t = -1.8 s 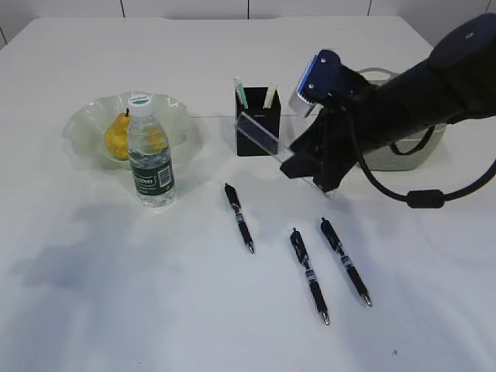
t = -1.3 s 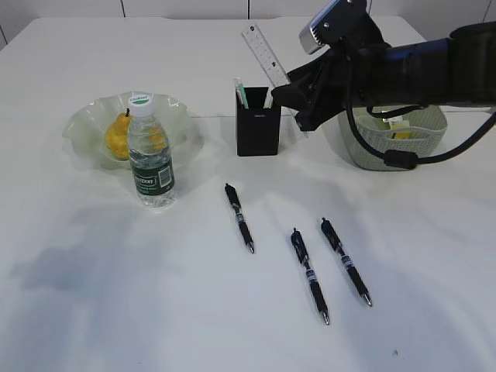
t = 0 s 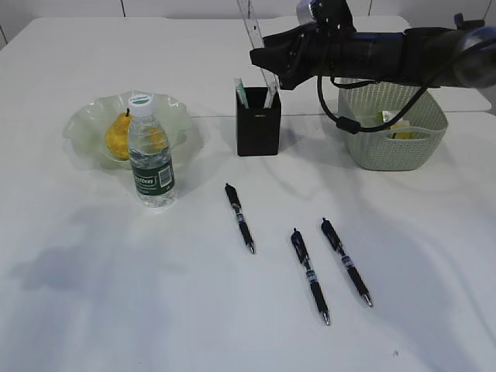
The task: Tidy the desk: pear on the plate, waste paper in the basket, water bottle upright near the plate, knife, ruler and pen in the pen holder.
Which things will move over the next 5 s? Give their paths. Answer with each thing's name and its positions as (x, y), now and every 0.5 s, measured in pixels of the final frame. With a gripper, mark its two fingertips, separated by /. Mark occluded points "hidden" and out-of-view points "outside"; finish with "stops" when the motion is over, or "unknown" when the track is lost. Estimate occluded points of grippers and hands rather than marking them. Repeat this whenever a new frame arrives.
clear plastic ruler: (258, 43) (256, 50) (253, 57) (252, 70) (252, 89) (252, 110) stops
robot's right gripper: (254, 56)/(264, 46) (251, 55)/(261, 44) (249, 67)/(258, 57) (249, 88)/(257, 79) (248, 92)/(258, 83) (250, 93)/(262, 82) (252, 60)/(265, 52) (260, 43)/(274, 38) (257, 80)/(273, 74) (250, 173)/(270, 160) (301, 245)/(323, 230)

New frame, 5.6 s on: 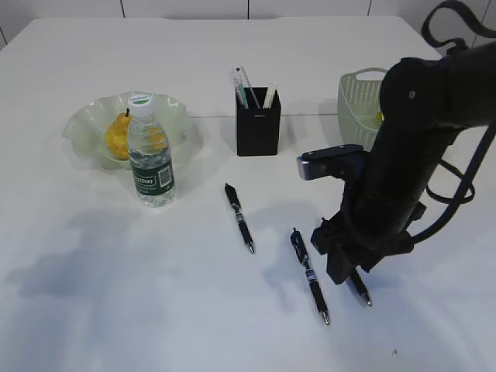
black pen: (346, 262) (346, 262) (346, 262) (346, 262) (346, 262) (346, 262) (346, 262) (348, 262) (350, 262) (354, 258) (352, 197)
robot's right gripper: (335, 281)/(359, 269) (353, 221)/(379, 216) (332, 231)/(357, 224) (331, 248)/(355, 241) (328, 247)/(353, 241) (327, 246)/(351, 239) (327, 244)/(351, 237) (327, 246)/(350, 240) (331, 248)/(346, 244) (338, 250)/(347, 247) (341, 191)/(350, 188)

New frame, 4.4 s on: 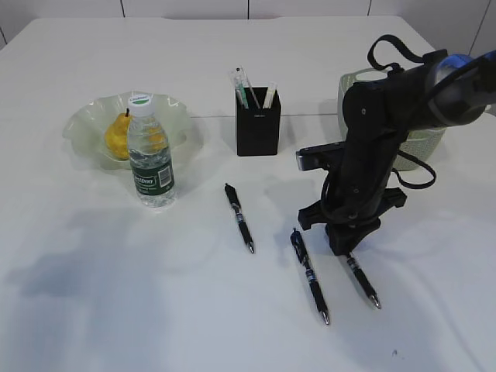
black pen: (354, 265) (352, 205) (341, 136) (311, 57) (284, 24) (268, 44) (266, 66) (264, 87) (264, 105) (264, 112) (264, 112)
robot's right gripper: (337, 250)/(346, 247) (340, 198)/(349, 196) (325, 113)/(335, 111) (299, 28)/(309, 27) outside (267, 26)/(275, 25) (263, 53)/(271, 52) (261, 73)/(270, 72) (260, 68)/(275, 68) (278, 39)/(295, 39) (308, 83)/(328, 83)

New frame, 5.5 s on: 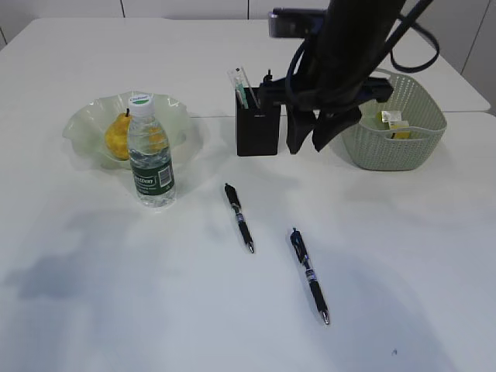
black pen: (311, 276) (311, 276) (311, 276) (311, 276) (311, 276) (311, 276) (311, 276) (312, 276) (312, 277) (308, 216) (300, 146)
robot's right gripper: (295, 148)/(316, 146) (292, 197)/(313, 195) (280, 240)/(301, 237) (285, 250)/(306, 247) (288, 253)/(308, 249) (292, 252)/(312, 248) (292, 254)/(312, 250) (292, 257)/(312, 252) (298, 255)/(307, 253) (299, 230)/(307, 228) (287, 120)/(295, 118)

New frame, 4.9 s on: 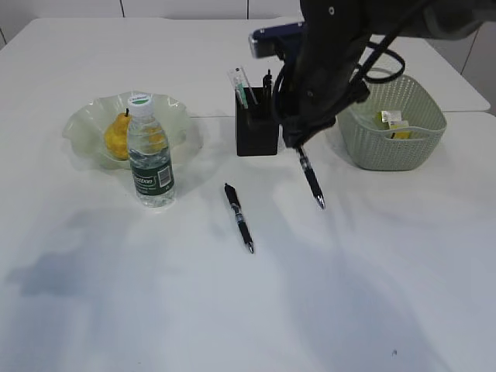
black pen: (305, 161) (294, 89) (286, 57) (271, 46) (267, 50) (264, 74) (265, 89) (266, 104) (267, 112) stops
robot's right gripper: (290, 138)/(298, 136) (284, 66)/(291, 65) (269, 6)/(277, 5) (271, 20)/(277, 20) (265, 33)/(271, 33) (260, 57)/(266, 56) (252, 70)/(267, 68) (263, 19)/(281, 18) outside (258, 6)/(276, 5) (253, 43)/(268, 35)

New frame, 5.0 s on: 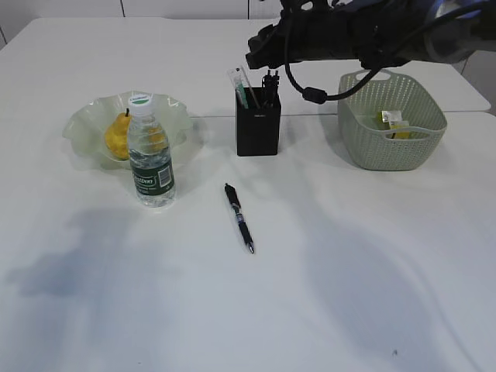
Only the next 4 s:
robot's right gripper: (253, 44)/(268, 36) (245, 38)/(262, 37) (249, 28)/(268, 30) (267, 44)/(286, 46) (260, 79)/(279, 82) (259, 85)/(278, 88) stops

